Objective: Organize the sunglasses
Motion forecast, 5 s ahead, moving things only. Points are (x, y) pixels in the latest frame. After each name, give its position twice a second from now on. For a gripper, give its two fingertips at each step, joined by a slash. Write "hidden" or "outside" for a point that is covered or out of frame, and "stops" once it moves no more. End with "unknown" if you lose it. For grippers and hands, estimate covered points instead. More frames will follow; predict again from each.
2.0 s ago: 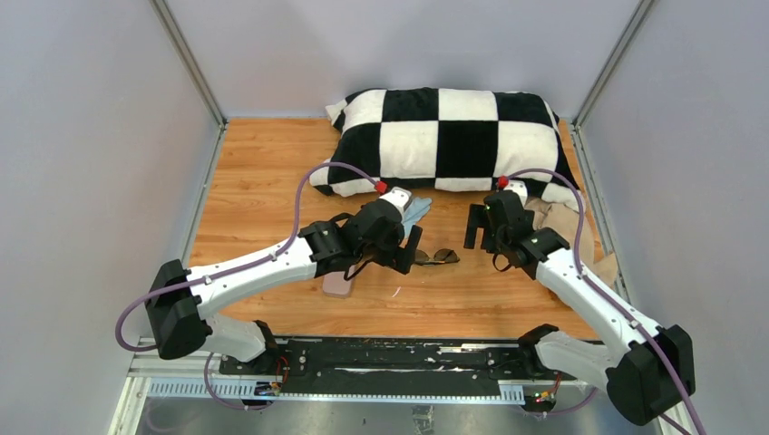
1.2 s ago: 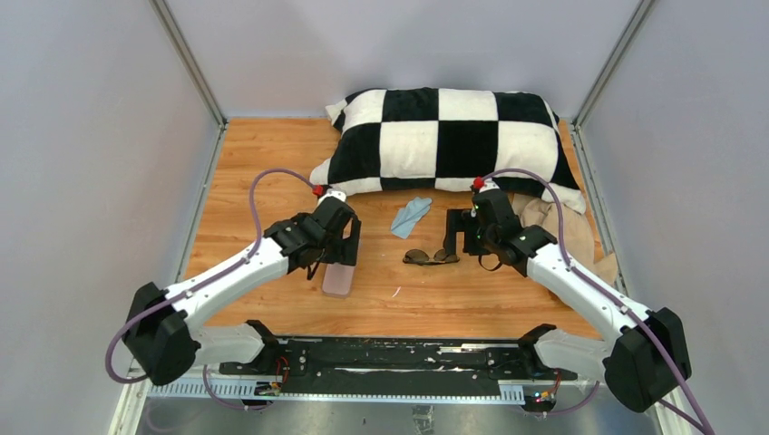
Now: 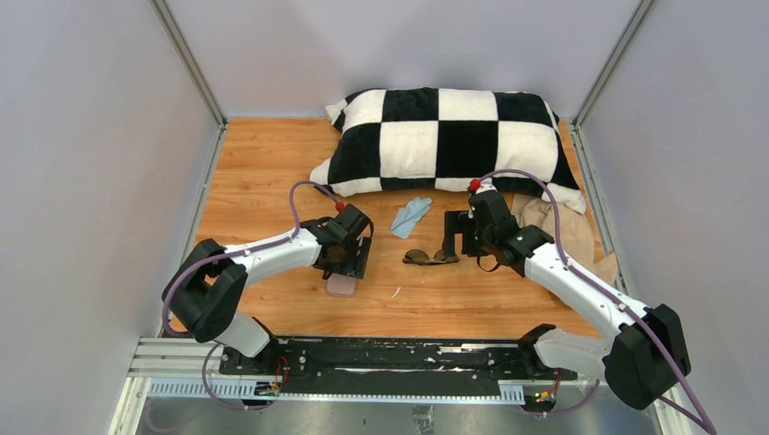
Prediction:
pink glasses case: (345, 267) (354, 260) (359, 221) (364, 210) (366, 201) (369, 193) (368, 190) stops
robot's left gripper: (333, 269)/(359, 274) (343, 263)/(368, 266) (352, 229)/(370, 221) (363, 218)/(374, 210) (365, 210)/(374, 202) (366, 207)/(373, 198) (364, 202)/(364, 194) (363, 197)/(357, 190) (362, 198)/(354, 193) stops
robot's right gripper: (444, 245)/(477, 243) (434, 246)/(465, 243) (393, 215)/(407, 212) (377, 196)/(382, 202) (373, 184)/(368, 193) (373, 181)/(366, 189) (374, 177)/(364, 185) (375, 174)/(365, 181) (376, 177)/(364, 181) stops

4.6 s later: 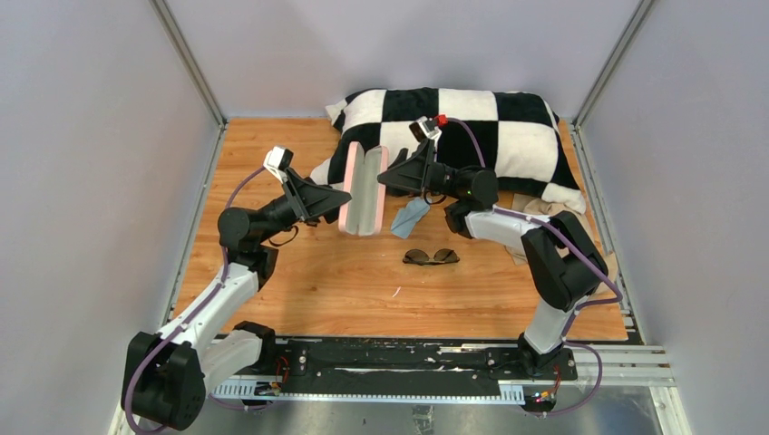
pink glasses case: (363, 189) (362, 189) (362, 188) (362, 189) (367, 210) (352, 233) (327, 246) (321, 248) stops
robot's left gripper: (359, 199)/(349, 193) (357, 200)/(347, 193) (350, 192)/(339, 187) (349, 195)/(343, 192) (343, 202)/(351, 197) (283, 187)/(314, 179) (273, 209)/(306, 200) (277, 219)/(310, 210) (281, 231)/(313, 220) (280, 240)/(300, 233) (287, 240)/(302, 237)
robot's right gripper: (376, 179)/(364, 184) (377, 184)/(365, 188) (379, 189)/(369, 194) (375, 195)/(369, 198) (374, 211)/(374, 211) (368, 241)/(370, 242) (337, 254)/(339, 255) (340, 253)/(354, 258) (356, 253)/(372, 253) (405, 232)/(423, 231) (412, 238)/(430, 237)

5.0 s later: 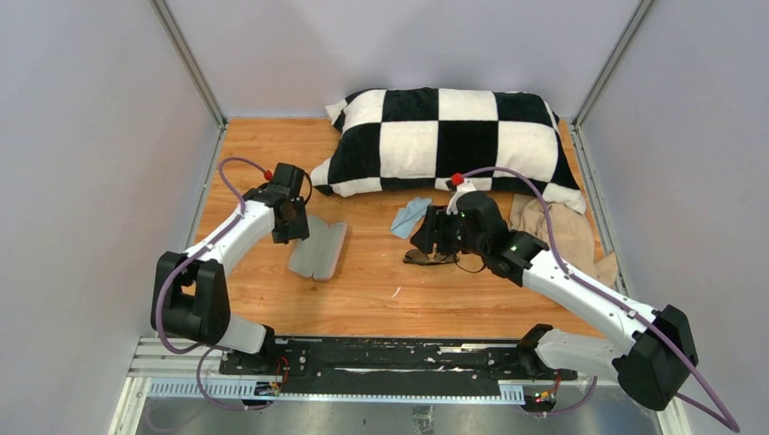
pink glasses case: (318, 249) (315, 249) (312, 249) (318, 243) (325, 235) (327, 232) (328, 231) (328, 231) (326, 234) (327, 239) (334, 237)
robot's left gripper: (288, 240)/(302, 237) (295, 234)/(300, 234) (298, 239)/(303, 238) (305, 246)/(305, 246) (310, 247)/(310, 247) (310, 249)/(311, 245) (304, 255)/(312, 239) (298, 234)/(309, 224) (297, 244)/(308, 237) (303, 248)/(303, 248) (315, 249)/(318, 242)
robot's right gripper: (412, 239)/(431, 237) (417, 236)/(435, 234) (425, 241)/(444, 238) (430, 244)/(449, 241) (434, 248)/(453, 245) (442, 248)/(462, 244) (446, 241)/(466, 236) (445, 242)/(465, 237) (445, 241)/(465, 237) (445, 241)/(465, 236) (448, 247)/(468, 242)

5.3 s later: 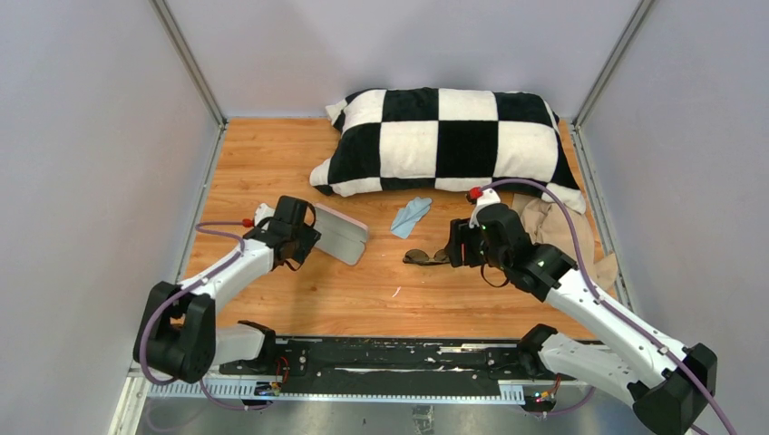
pink glasses case: (338, 234) (338, 234) (338, 232) (338, 225) (336, 220) (318, 228) (307, 230) stops
dark sunglasses: (430, 257) (430, 257) (430, 257) (430, 257) (430, 257) (430, 257) (430, 257) (430, 257) (432, 258) (444, 265) (454, 266)
robot's left gripper: (308, 250)/(316, 237) (292, 231)/(312, 227) (296, 230)/(316, 229) (302, 234)/(315, 233) (307, 232)/(307, 232) (290, 248)/(290, 248) (281, 255)/(281, 255) (263, 259)/(280, 244) (275, 241)/(299, 227) (291, 241)/(317, 233) (335, 234)/(361, 230)
robot's right gripper: (446, 249)/(466, 244) (442, 248)/(461, 243) (445, 250)/(464, 245) (449, 256)/(468, 252) (450, 257)/(470, 254) (451, 257)/(471, 254) (430, 269)/(449, 264) (399, 258)/(417, 250) (382, 262)/(399, 255) (420, 275)/(439, 267) (436, 273)/(455, 267)

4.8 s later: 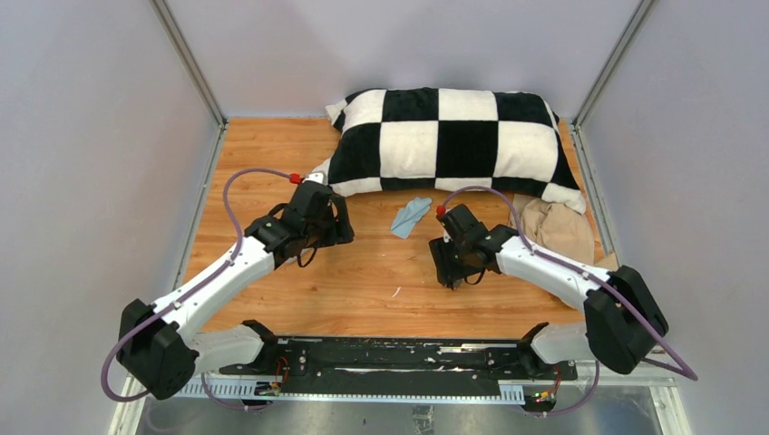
light blue cleaning cloth: (411, 216) (411, 216) (411, 216) (411, 216) (411, 216) hidden hidden hidden (424, 281) stops
robot's left gripper: (325, 236)/(352, 231) (336, 231)/(363, 226) (332, 234)/(358, 229) (338, 237)/(365, 232) (331, 239)/(360, 233) (318, 242)/(347, 236) (314, 249)/(343, 242) (325, 255)/(353, 250) (373, 271)/(394, 271) (401, 276)/(411, 276) (412, 274)/(417, 274)
robot's right gripper: (439, 279)/(459, 273) (412, 264)/(430, 258) (411, 269)/(429, 264) (443, 254)/(462, 252) (407, 237)/(424, 233) (400, 237)/(413, 232) (406, 235)/(406, 235) (427, 290)/(427, 290) (432, 298)/(432, 298) stops

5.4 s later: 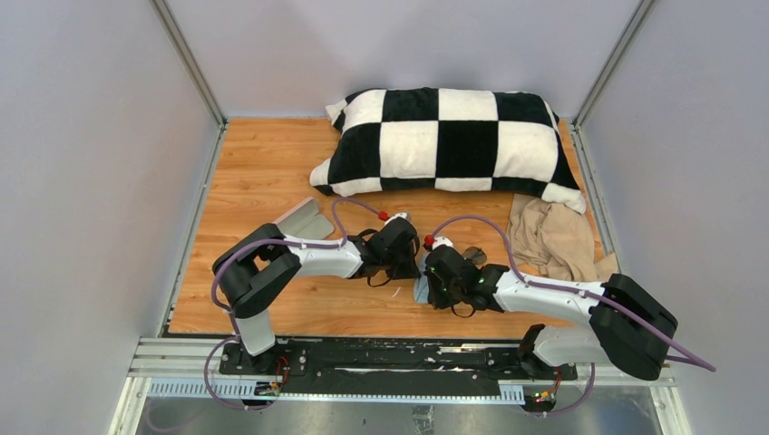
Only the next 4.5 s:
light blue cleaning cloth: (424, 280) (419, 278) (407, 275) (392, 241) (385, 243) (385, 258) (387, 272) (389, 284) stops
robot's left gripper: (419, 275)/(419, 275) (404, 280)/(404, 280) (388, 283)/(388, 283) (372, 229)/(372, 229) (361, 236)/(361, 236) (361, 287)/(361, 287) (349, 296)/(361, 292) (351, 274)/(365, 272) (352, 261)/(371, 261) (352, 265)/(370, 266)
robot's right gripper: (430, 299)/(430, 299) (431, 295)/(431, 295) (426, 291)/(426, 291) (411, 227)/(411, 227) (408, 238)/(408, 238) (413, 293)/(413, 293) (411, 306)/(421, 301) (425, 284)/(438, 280) (408, 263)/(423, 258) (404, 265)/(418, 261)

